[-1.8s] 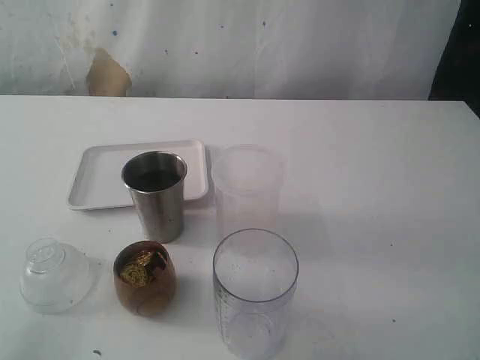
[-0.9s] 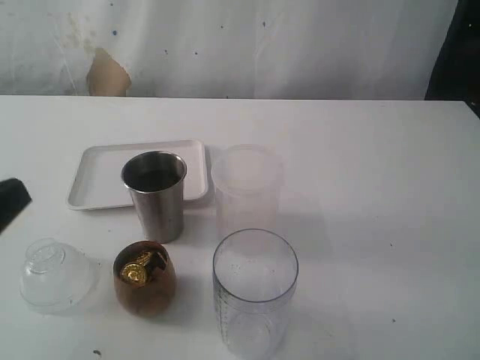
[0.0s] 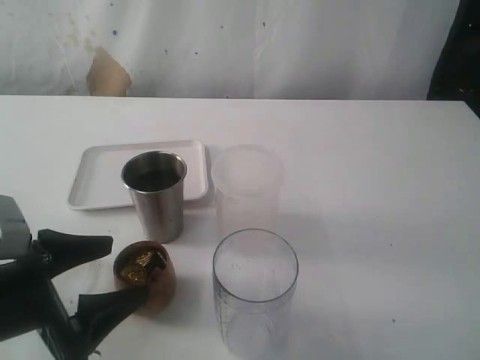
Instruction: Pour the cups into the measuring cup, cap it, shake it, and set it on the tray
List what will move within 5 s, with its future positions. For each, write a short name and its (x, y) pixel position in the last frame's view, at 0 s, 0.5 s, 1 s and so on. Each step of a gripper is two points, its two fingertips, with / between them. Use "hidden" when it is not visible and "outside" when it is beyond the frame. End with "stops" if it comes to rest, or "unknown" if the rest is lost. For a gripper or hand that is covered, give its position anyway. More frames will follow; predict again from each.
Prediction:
wooden cup: (145, 278) (145, 278) (145, 278) (145, 278) (146, 279) (147, 280) (105, 191) (43, 90) (121, 151) hidden (191, 201)
gold coins and brown pieces: (142, 271) (142, 271) (142, 271) (142, 271) (143, 272) (144, 273) (102, 181) (46, 76) (130, 147) (207, 219) (244, 296)
robot's left gripper: (113, 242)/(147, 288) (123, 235)/(164, 283) (147, 251)/(180, 297) (151, 251)/(183, 297) (155, 254)/(184, 299) (162, 271)/(181, 310) (149, 193)/(185, 221) (16, 75)/(81, 99) (118, 123)/(154, 188) (175, 170)/(189, 244) (193, 163)/(196, 239)

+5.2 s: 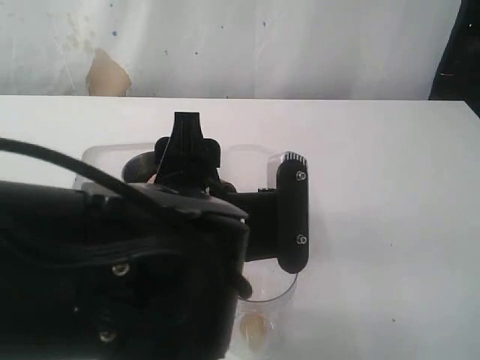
wooden cup: (191, 201) (211, 199) (223, 199) (226, 193) (229, 187) (233, 181) (234, 178) (226, 158) (158, 100) (82, 60) (17, 62)
robot's left gripper: (193, 168)/(192, 242) (221, 157)/(210, 230) (238, 160)/(216, 227) (248, 152)/(216, 215) (252, 147)/(213, 202) (262, 137)/(218, 190) (266, 138)/(216, 186) (260, 115)/(226, 177) (134, 65)/(190, 138) (71, 39)/(137, 65) outside/(48, 50)

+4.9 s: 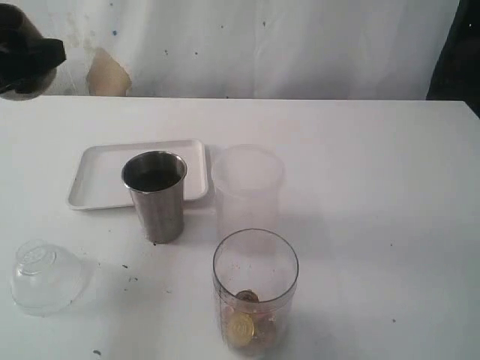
wooden cup: (19, 51) (9, 108) (18, 138) (28, 165) (32, 173) (35, 178) (36, 180) hidden (36, 180) stops
robot's left gripper: outside/(56, 44) outside/(45, 107) (13, 138)/(58, 132) (21, 161)/(65, 159) (25, 174)/(69, 172) (12, 165)/(69, 163) (58, 109)/(109, 120) (111, 150)/(149, 170) (131, 164)/(171, 198) (123, 155)/(167, 187) (121, 150)/(166, 179)

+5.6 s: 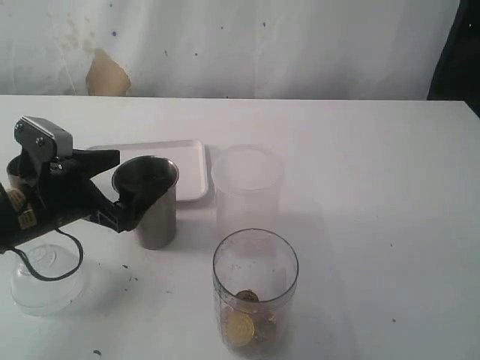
steel cup: (148, 201) (147, 202) (149, 202) (148, 203) (146, 203) (144, 202) (144, 201) (143, 198) (137, 189) (130, 174) (144, 178)
robot's left gripper: (122, 159)/(166, 185) (126, 158)/(169, 183) (127, 153)/(170, 184) (127, 157)/(170, 186) (123, 157)/(167, 188) (101, 176)/(149, 204) (119, 182)/(163, 206) (135, 177)/(175, 201) (143, 178)/(174, 196) (131, 151)/(164, 175) (153, 169)/(189, 209)

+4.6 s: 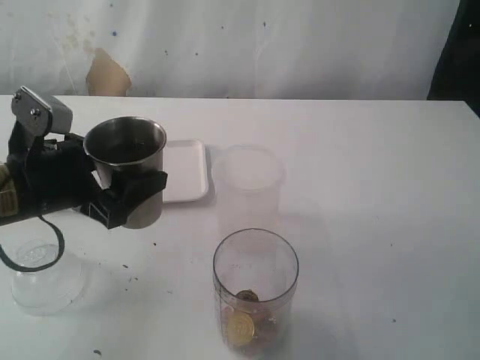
steel cup: (128, 171) (148, 180) (169, 190) (189, 199) (186, 202) (183, 204) (180, 202) (176, 199) (180, 195) (183, 189) (175, 169)
robot's left gripper: (132, 149)/(166, 176) (155, 170)/(192, 213) (178, 183)/(209, 240) (184, 172)/(213, 234) (186, 174)/(207, 243) (187, 171)/(203, 243) (189, 166)/(201, 239) (185, 160)/(195, 232) (198, 147)/(202, 223) (193, 146)/(202, 221) (185, 151)/(221, 213)

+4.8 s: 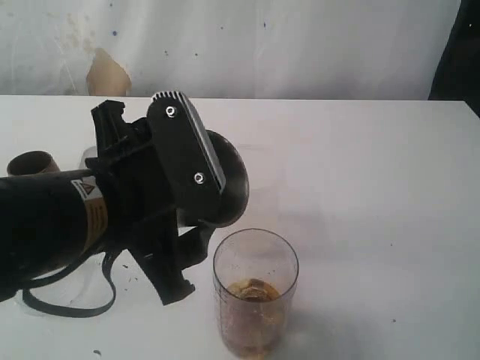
steel cup: (189, 186) (155, 144) (97, 101) (113, 148) (135, 173) (34, 114) (1, 166) (5, 207) (9, 210) (3, 216) (1, 216)
robot's left gripper: (186, 151)/(215, 221) (148, 118)/(193, 159) (97, 74)/(144, 100) (113, 130)/(156, 150) (132, 150)/(169, 170) (14, 100)/(59, 101) outside/(22, 151) outside/(36, 193) outside/(42, 200) outside/(32, 213) outside/(14, 202)

